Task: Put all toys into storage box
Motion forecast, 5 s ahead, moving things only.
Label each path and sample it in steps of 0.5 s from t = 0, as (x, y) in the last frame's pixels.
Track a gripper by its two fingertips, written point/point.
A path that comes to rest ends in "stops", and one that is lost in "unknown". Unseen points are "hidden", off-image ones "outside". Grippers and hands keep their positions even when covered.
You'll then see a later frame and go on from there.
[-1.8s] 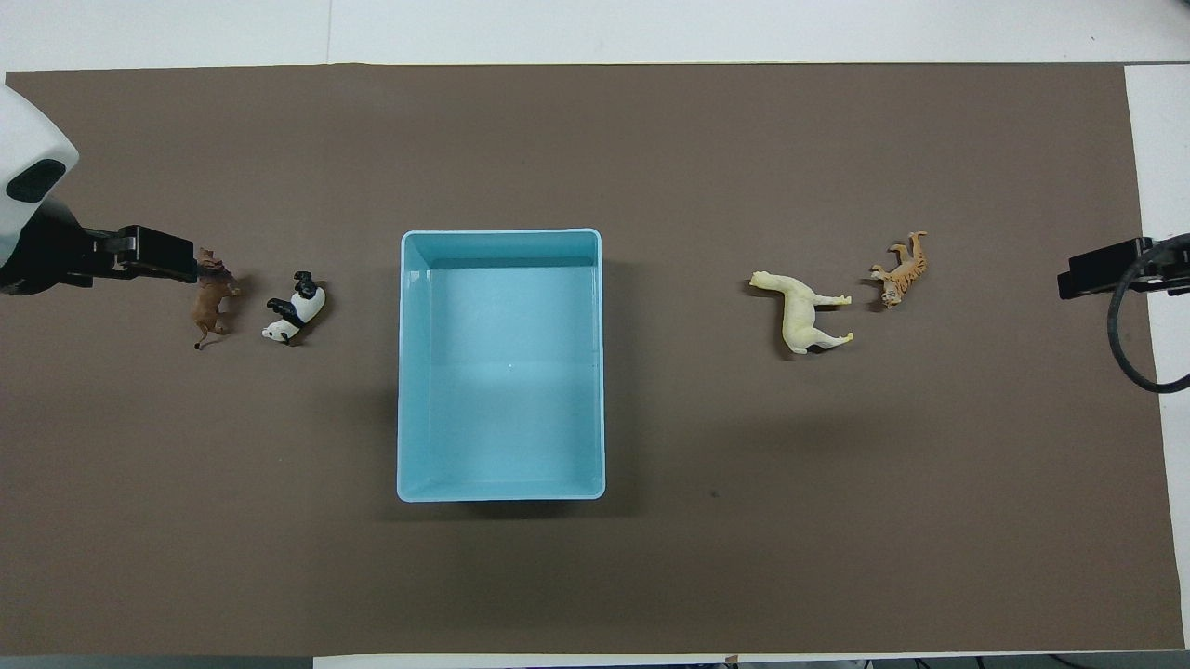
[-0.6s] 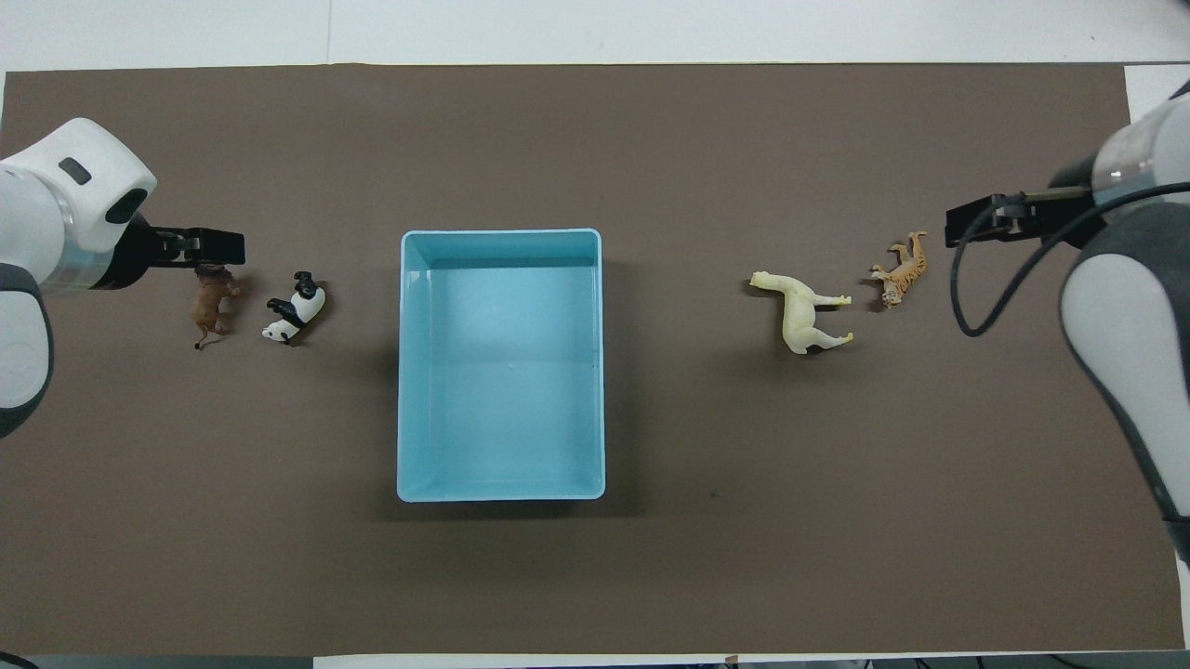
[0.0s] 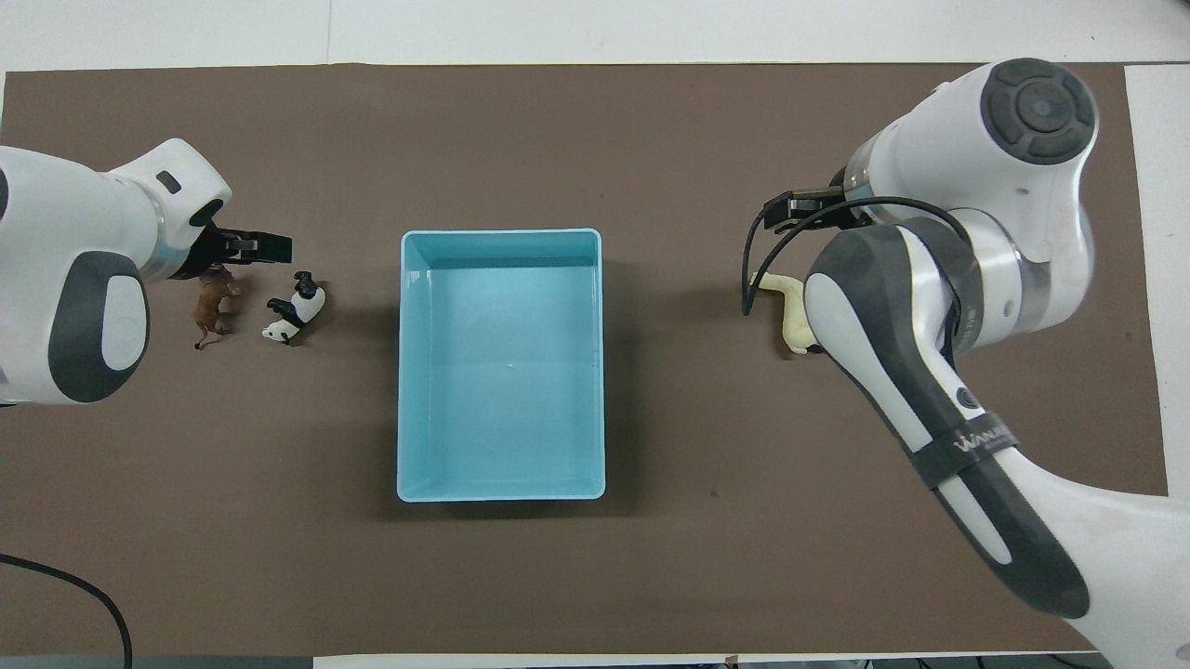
brown toy lion: (214, 295) (214, 295) (214, 295) (214, 295) (207, 295) (217, 272) (317, 253) (444, 319) (489, 358) (509, 368) (509, 368)
cream toy llama: (801, 312) (801, 312) (801, 312) (801, 312) (801, 312) (801, 312) (798, 312) (809, 298) (836, 255) (752, 242) (592, 276)
robot's left gripper: (276, 249)/(200, 247) (205, 236)/(129, 229) (217, 255)/(146, 247) (238, 281)/(171, 273) (235, 294)/(195, 289) (204, 269)/(187, 268) (340, 254)/(333, 256) (472, 325)/(456, 329) (484, 318)/(413, 340) (316, 261)/(240, 275) (284, 268)/(213, 260)
robot's right gripper: (859, 222)/(784, 224) (825, 224)/(757, 245) (801, 236)/(755, 286) (797, 270)/(760, 325) (801, 265)/(766, 321) (790, 262)/(758, 318) (779, 272)/(764, 302) (800, 263)/(791, 278) (874, 202)/(860, 215) (799, 196)/(781, 197) (618, 256)/(598, 251)

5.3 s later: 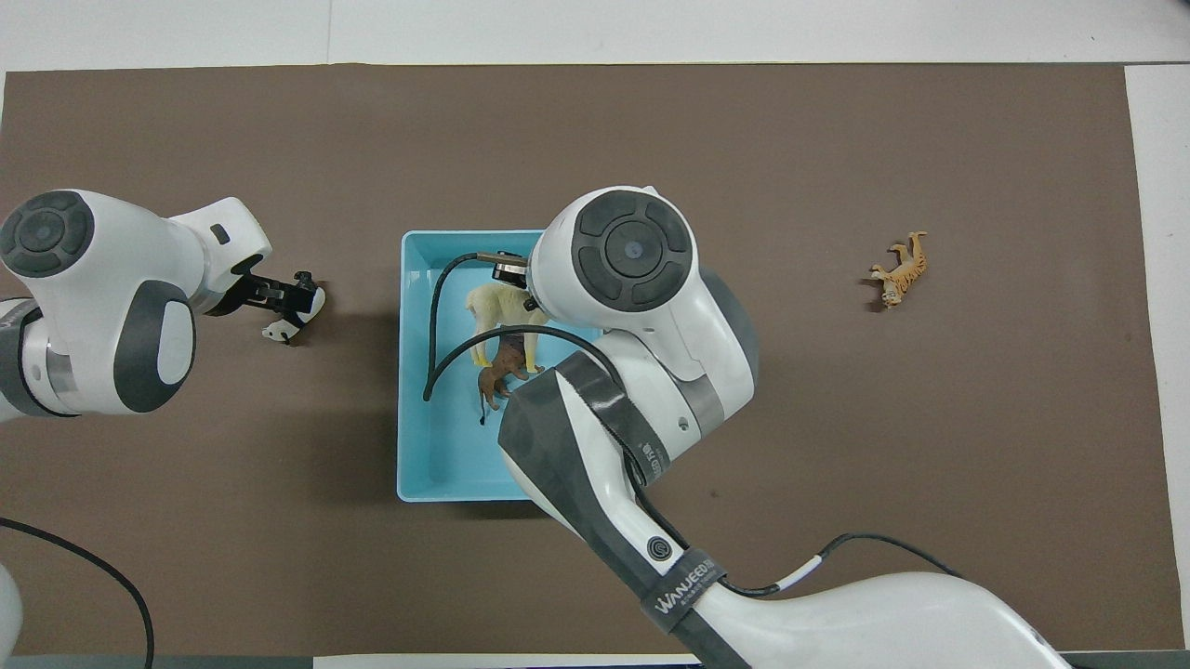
brown toy lion: (509, 368) (493, 378) (480, 387) stops
toy panda: (296, 308) (296, 308) (296, 308) (293, 303) (289, 294) (321, 252) hidden hidden (456, 308) stops
cream toy llama: (508, 310) (521, 323) (531, 322) (532, 322) (532, 322) (532, 322) (532, 322) (543, 329) stops
orange toy tiger: (902, 271) hidden hidden hidden (902, 271) (902, 271) (902, 271) (902, 271) (902, 271) (904, 272) (916, 221)
robot's left gripper: (297, 298)/(230, 286) (305, 326)/(241, 315) (308, 332)/(244, 320) (309, 336)/(253, 326) (293, 323)/(267, 319) (332, 290)/(301, 289) (487, 331)/(456, 334) (492, 327)/(415, 337) (339, 287)/(258, 307) (230, 288)/(137, 304) (188, 299)/(91, 309)
robot's right gripper: (564, 286)/(545, 281) (613, 282)/(550, 264) (823, 202)/(743, 195) (936, 218)/(860, 208) (953, 269)/(890, 232) (962, 283)/(910, 236) (948, 287)/(902, 239) (937, 288)/(896, 240) (925, 294)/(889, 251) (908, 283)/(891, 268) (890, 217)/(868, 202)

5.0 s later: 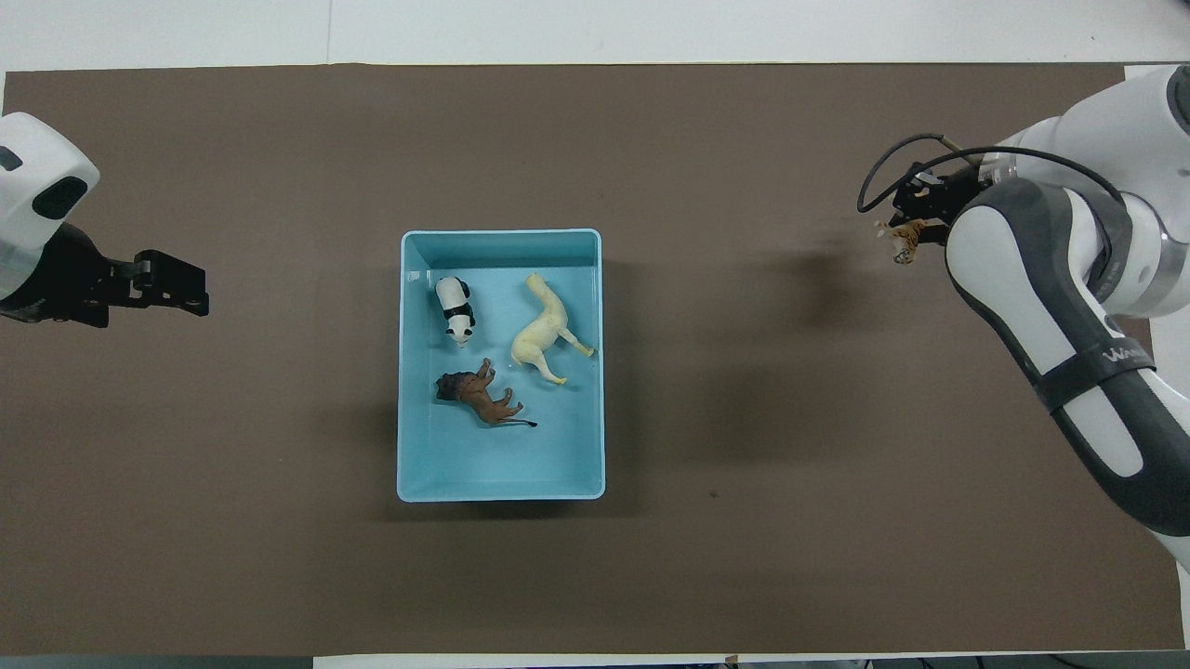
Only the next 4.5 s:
orange toy tiger: (917, 217) (637, 237) (525, 277) (502, 310) stops
robot's right gripper: (881, 213)/(858, 199) (637, 255)/(613, 239) (542, 295)/(508, 269) (595, 293)/(533, 246) (792, 240)/(713, 207) (1089, 236)/(992, 224) (1143, 255)/(1042, 253) (1138, 264)/(1039, 264) (1143, 291)/(1043, 290) (1140, 297)/(1040, 296)

